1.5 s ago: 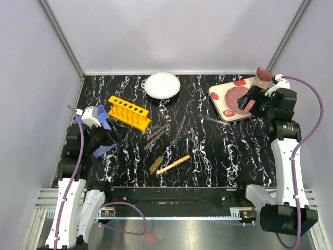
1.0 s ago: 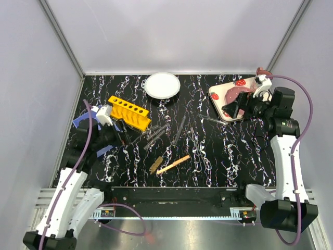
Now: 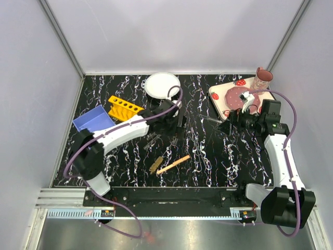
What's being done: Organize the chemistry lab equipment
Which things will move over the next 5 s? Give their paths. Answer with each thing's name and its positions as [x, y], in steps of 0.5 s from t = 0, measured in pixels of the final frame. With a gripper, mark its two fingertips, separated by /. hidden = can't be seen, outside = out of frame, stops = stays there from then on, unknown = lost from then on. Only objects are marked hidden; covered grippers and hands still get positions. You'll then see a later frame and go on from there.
large glass test tube: [180, 131] [180, 131] [180, 131] [179, 131] [179, 131] [178, 129] [180, 122] [186, 115] [188, 113] [187, 114] [188, 119]
robot's left gripper: [168, 134]/[184, 137] [175, 134]/[190, 138] [173, 135]/[186, 139] [175, 136]/[182, 139] [178, 136]/[180, 137] [176, 134]/[178, 134] [179, 127]/[181, 127] [188, 123]/[190, 123] [190, 123]/[192, 122] [189, 123]/[191, 122] [180, 128]/[190, 126]
robot's right gripper: [216, 127]/[227, 122] [216, 128]/[227, 122] [216, 128]/[226, 122] [216, 128]/[226, 122] [216, 128]/[226, 122] [215, 129]/[225, 122] [210, 126]/[217, 123] [186, 118]/[192, 117] [183, 112]/[187, 114] [181, 115]/[183, 115] [183, 119]/[184, 119]

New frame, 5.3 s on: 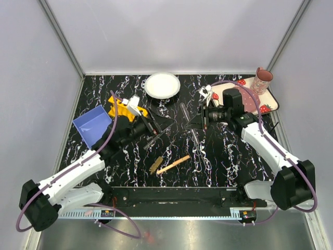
large glass test tube: [190, 123] [188, 127] [188, 128] [188, 128] [188, 129] [163, 124] [123, 106] [107, 93] [105, 89] [107, 89] [108, 91]
robot's left gripper: [166, 124]/[175, 121] [176, 120]/[187, 117] [181, 121]/[190, 121] [183, 121]/[189, 121] [186, 121]/[188, 120] [162, 118]/[165, 118] [119, 98]/[122, 98] [105, 90]/[108, 90] [104, 88]/[106, 87] [105, 85]/[108, 85] [106, 85]/[109, 85]
robot's right gripper: [185, 126]/[186, 125] [185, 133]/[185, 132] [185, 134]/[185, 133] [184, 135]/[185, 133] [185, 135]/[185, 133] [193, 137]/[196, 124] [202, 138]/[208, 125] [206, 137]/[212, 125] stops

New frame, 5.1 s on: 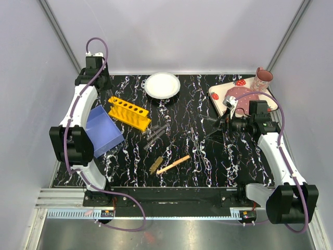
large glass test tube: [109, 91] [111, 99] [112, 103] stops
large glass test tube: [214, 120] [214, 120] [214, 120] [214, 120] [214, 120] [214, 120] [214, 120] [214, 120] [214, 121] [213, 125] [202, 125]
robot's left gripper: [107, 86]/[109, 86] [109, 92]/[112, 92] [110, 94]/[112, 94] [107, 98]/[115, 96] [92, 93]/[111, 88] [106, 123]/[122, 119] [117, 136]/[131, 133] [118, 135]/[131, 133] [119, 135]/[132, 133] [126, 135]/[137, 133] [157, 139]/[165, 133]
robot's right gripper: [206, 136]/[212, 125] [206, 137]/[212, 125] [206, 137]/[212, 125] [208, 136]/[214, 125] [209, 137]/[215, 126] [217, 123]/[226, 114] [211, 126]/[218, 118] [212, 124]/[217, 118] [213, 124]/[215, 121] [212, 126]/[214, 124] [200, 126]/[202, 125]

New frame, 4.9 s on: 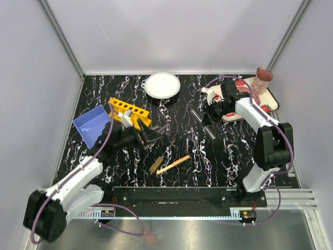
large glass test tube: [203, 124] [197, 129] [197, 129] [195, 132] [193, 135] [181, 139] [149, 120] [116, 100] [116, 95] stops
robot's left gripper: [154, 140]/[162, 135] [177, 121]/[186, 113] [185, 119]/[193, 114] [187, 122]/[191, 120] [188, 124]/[190, 123] [176, 127]/[178, 126] [129, 113]/[131, 113] [114, 99]/[116, 99] [113, 94]/[115, 93] stops
robot's right gripper: [201, 126]/[203, 124] [195, 130]/[195, 130] [194, 131]/[195, 129] [193, 134]/[194, 133] [192, 136]/[193, 135] [194, 141]/[196, 132] [200, 137]/[202, 128] stops

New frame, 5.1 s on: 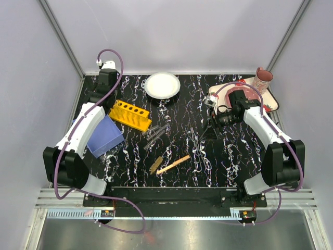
large glass test tube: [116, 94] [116, 95] [117, 100] [118, 106] stops
robot's left gripper: [113, 92]/[116, 91] [113, 91]/[116, 91] [115, 95]/[118, 94] [117, 99]/[119, 99] [115, 99]/[120, 98] [101, 96]/[120, 93] [127, 126]/[142, 127] [146, 140]/[157, 144] [149, 141]/[157, 145] [149, 142]/[156, 145] [150, 144]/[155, 146]

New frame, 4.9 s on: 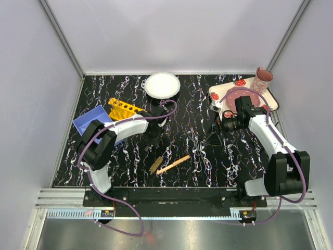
slim glass test tube: [155, 140] [159, 140] [168, 140] [177, 134] [184, 132] [189, 133] [190, 135] [192, 136] [193, 138] stops
robot's left gripper: [149, 144]/[155, 146] [155, 146]/[156, 147] [165, 147]/[166, 147] [176, 140]/[177, 140] [183, 139]/[184, 139] [193, 138]/[194, 138] [193, 139]/[195, 138] [177, 135]/[188, 131] [176, 125]/[188, 124] [181, 130]/[189, 129] [187, 133]/[192, 131]
robot's right gripper: [204, 143]/[207, 132] [204, 143]/[207, 132] [202, 142]/[202, 133] [196, 136]/[198, 135] [190, 130]/[196, 133] [189, 131]/[193, 132] [190, 132]/[191, 133] [188, 136]/[189, 136] [188, 142]/[188, 141] stops

